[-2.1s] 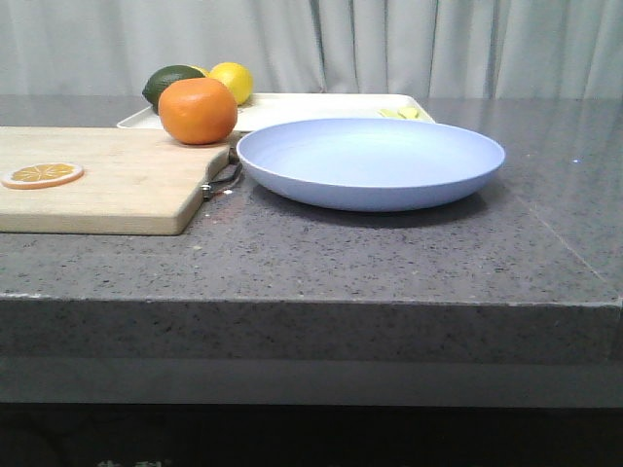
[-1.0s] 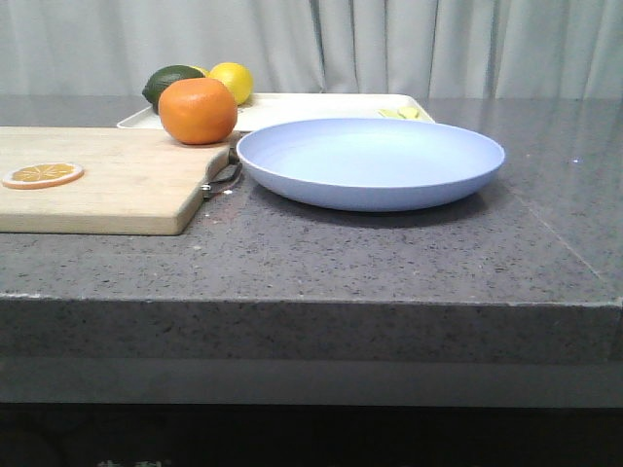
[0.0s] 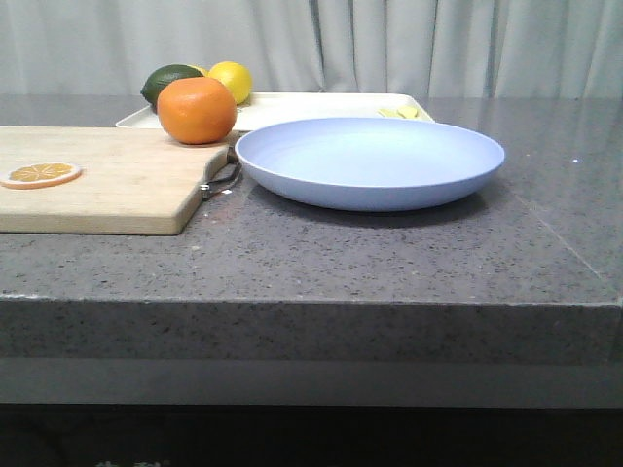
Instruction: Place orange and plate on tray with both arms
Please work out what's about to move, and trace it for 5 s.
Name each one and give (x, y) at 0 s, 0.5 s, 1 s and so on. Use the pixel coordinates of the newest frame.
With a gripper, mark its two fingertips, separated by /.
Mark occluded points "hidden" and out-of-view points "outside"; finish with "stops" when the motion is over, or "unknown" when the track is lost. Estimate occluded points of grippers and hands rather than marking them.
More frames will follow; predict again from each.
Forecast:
orange: (198, 111) (198, 111) (198, 111) (198, 111) (198, 111) (198, 111) (198, 111) (202, 110) (204, 110) (199, 111) (233, 116)
robot's left gripper: outside outside outside outside outside (170, 10)/outside (194, 59)/(259, 52) (203, 84)/(265, 79) (205, 93)/(263, 91) (202, 93)/(253, 92) (197, 88)/(247, 88)

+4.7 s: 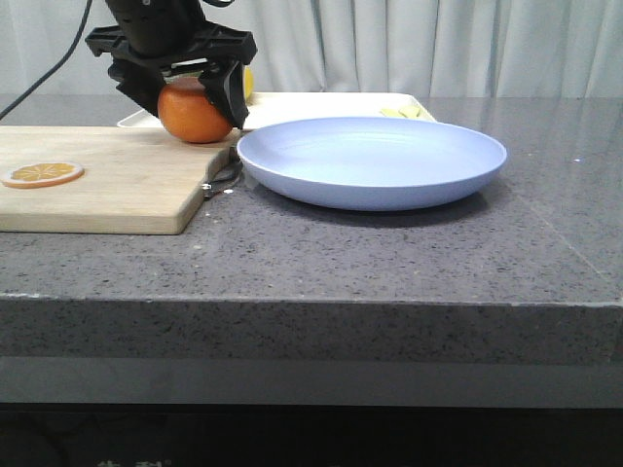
orange: (197, 111) (259, 120) (321, 130) (371, 137) stops
robot's left gripper: (199, 93)/(250, 92) (201, 63)/(253, 58) (336, 8)/outside (385, 111)/(451, 110) (387, 99)/(461, 99) (386, 15)/(458, 7) (408, 16)/(411, 16) outside outside outside outside

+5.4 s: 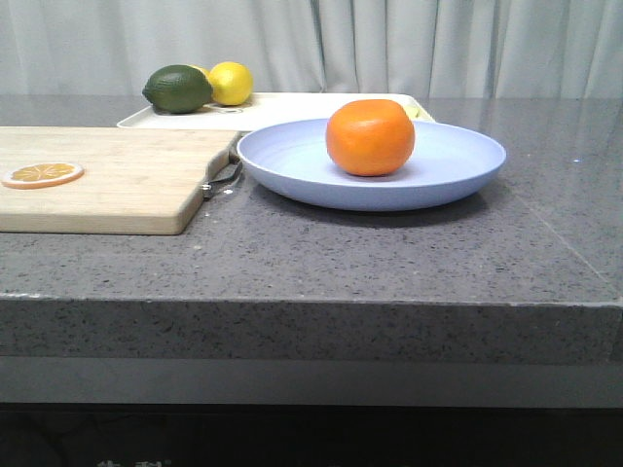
orange: (370, 137) (370, 137) (370, 137) (368, 136) (350, 123) (316, 66) (290, 17) (303, 49) (314, 77) (311, 89) (310, 91)
light blue plate: (371, 163) (371, 163) (371, 163) (369, 163) (353, 148) (315, 87) (282, 34) (288, 62) (295, 88) (297, 102) (297, 105)
robot's right gripper: outside (537, 79)/(613, 101) (467, 145)/(515, 158) (476, 159)/(486, 163) (464, 147)/(470, 150) (419, 60)/(425, 63) (363, 42)/(366, 46) (362, 91)/(365, 94) (369, 96)/(373, 99) (368, 92)/(379, 102) (363, 40)/(390, 64)

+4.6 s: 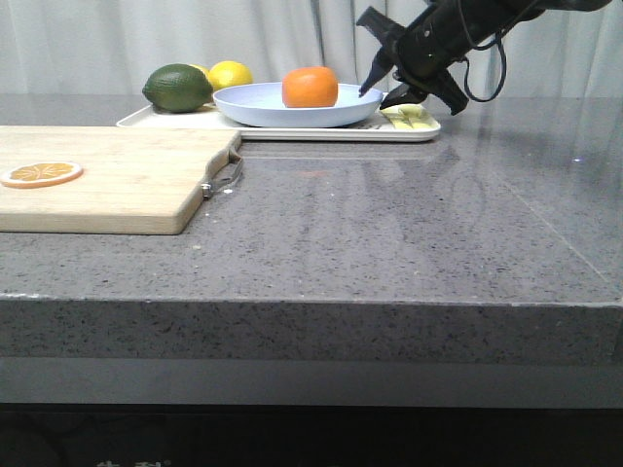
robot's right gripper: (365, 89)/(381, 104) (374, 15)/(400, 34) outside outside outside outside stops

